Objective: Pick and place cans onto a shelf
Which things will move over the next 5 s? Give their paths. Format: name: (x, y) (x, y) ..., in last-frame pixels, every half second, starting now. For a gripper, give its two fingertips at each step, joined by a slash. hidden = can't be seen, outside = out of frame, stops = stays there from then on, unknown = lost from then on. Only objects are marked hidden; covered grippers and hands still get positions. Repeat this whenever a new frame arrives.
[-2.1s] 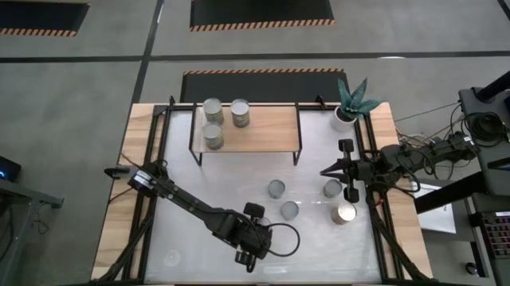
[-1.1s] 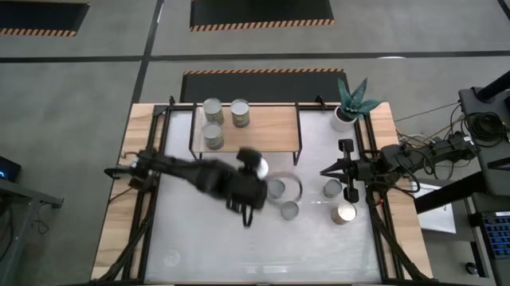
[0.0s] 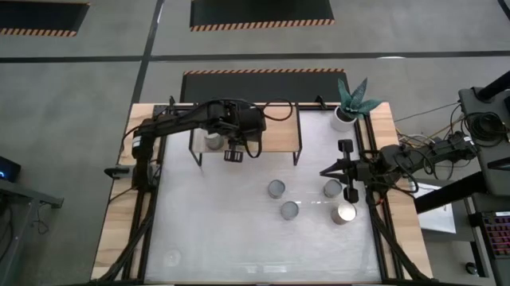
robot's left gripper: (243, 137)/(243, 137) (242, 135)/(242, 135) (242, 134)/(242, 138) (238, 130)/(237, 137) (245, 124)/(245, 125) (239, 128)/(239, 128) (241, 127)/(241, 127) (237, 128)/(237, 128) (237, 128)/(237, 128) (244, 132)/(244, 132) (246, 182)/(246, 182)
robot's right gripper: (321, 173)/(321, 173) (321, 173)/(321, 173) (321, 173)/(321, 173) (321, 172)/(321, 172) (321, 171)/(321, 171) (321, 171)/(321, 171) (321, 171)/(321, 171) (321, 171)/(321, 171) (321, 171)/(321, 171) (321, 171)/(321, 171) (306, 178)/(306, 178)

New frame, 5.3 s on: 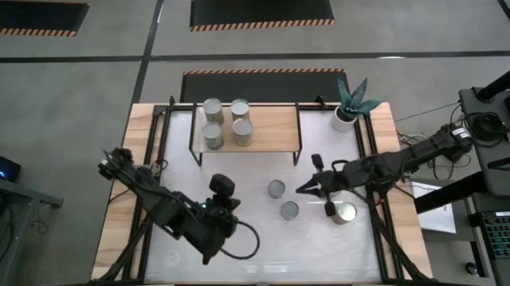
small silver can: (289, 211) (289, 211) (289, 211) (289, 211) (289, 210) (289, 207) (277, 179) (265, 153) hidden hidden hidden
robot's left gripper: (240, 200)/(240, 200) (229, 189)/(229, 189) (217, 178)/(217, 178) (215, 169)/(215, 169) (214, 169)/(214, 169) (214, 170)/(214, 170) (210, 158)/(210, 158) (197, 143)/(197, 143) stops
robot's right gripper: (296, 191)/(296, 191) (306, 210)/(306, 210) (310, 215)/(310, 214) (297, 223)/(296, 214) (292, 218)/(291, 213) (291, 215)/(291, 215) (280, 191)/(280, 191) (269, 144)/(269, 144) (269, 144)/(269, 144) (268, 143)/(268, 139) (279, 146)/(280, 143)

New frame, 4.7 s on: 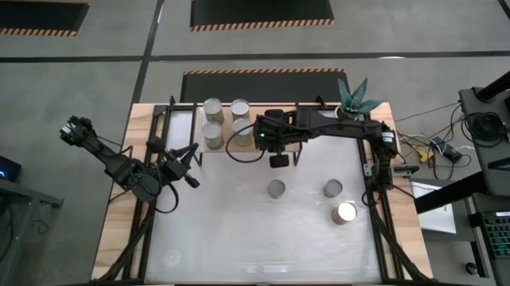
small silver can: (276, 189) (276, 189) (276, 189) (276, 189) (276, 189) hidden (278, 128) (271, 105) (269, 112) stops
robot's right gripper: (268, 142)/(268, 138) (286, 168)/(287, 164) (282, 203)/(281, 195) (277, 196)/(277, 191) (277, 193)/(277, 193) (281, 183)/(281, 183) (281, 129)/(281, 129) (273, 107)/(273, 107) (270, 112)/(270, 112) (269, 115)/(270, 112) (273, 110)/(273, 110)

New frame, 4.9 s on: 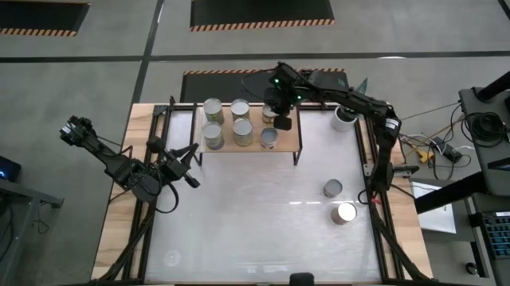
robot's right gripper: (272, 109)/(272, 109) (272, 114)/(272, 114) (270, 120)/(270, 119) (269, 120)/(269, 120) (269, 119)/(269, 119) (289, 166)/(289, 166) (319, 193)/(319, 193) (325, 192)/(329, 188) (325, 192)/(325, 191) (318, 156)/(318, 156) (291, 110)/(291, 110)

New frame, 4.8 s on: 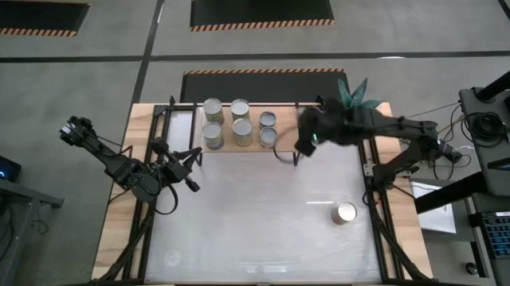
small silver can: hidden (279, 106) (279, 106) (280, 107) (280, 107) (276, 107) (271, 107) (268, 107) stops
robot's right gripper: (306, 121)/(306, 121) (282, 98)/(282, 98) (279, 109)/(279, 109) (280, 109)/(281, 105) (292, 106)/(292, 106) (285, 105)/(285, 105) (281, 103)/(281, 103) (278, 102)/(278, 102) (277, 102)/(277, 102) (276, 101)/(276, 101) (277, 125)/(277, 124)

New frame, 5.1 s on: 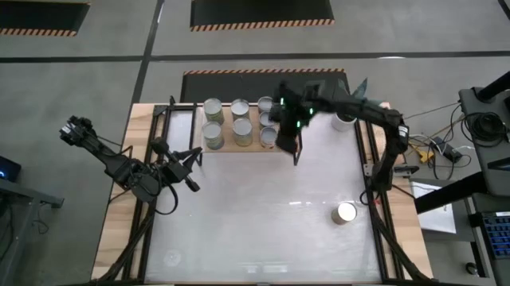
can with shiny lid: (343, 213) (343, 213) (343, 213) (343, 212) (341, 210) hidden hidden hidden hidden hidden (308, 196)
robot's left gripper: (201, 147)/(201, 147) (201, 148)/(201, 148) (202, 149)/(202, 149) (202, 149)/(202, 149) (202, 149)/(202, 149) (202, 149)/(202, 149) (202, 149)/(202, 149) (202, 149)/(202, 149) (202, 149)/(202, 149) (202, 149)/(202, 149) (211, 163)/(211, 163)
robot's right gripper: (276, 142)/(276, 142) (320, 212)/(320, 212) (333, 212)/(336, 209) (335, 216)/(339, 211) (335, 212)/(335, 212) (326, 210)/(326, 210) (325, 216)/(330, 208) (323, 211)/(323, 211) (312, 204)/(312, 204) (300, 193)/(300, 193) (317, 192)/(317, 192)

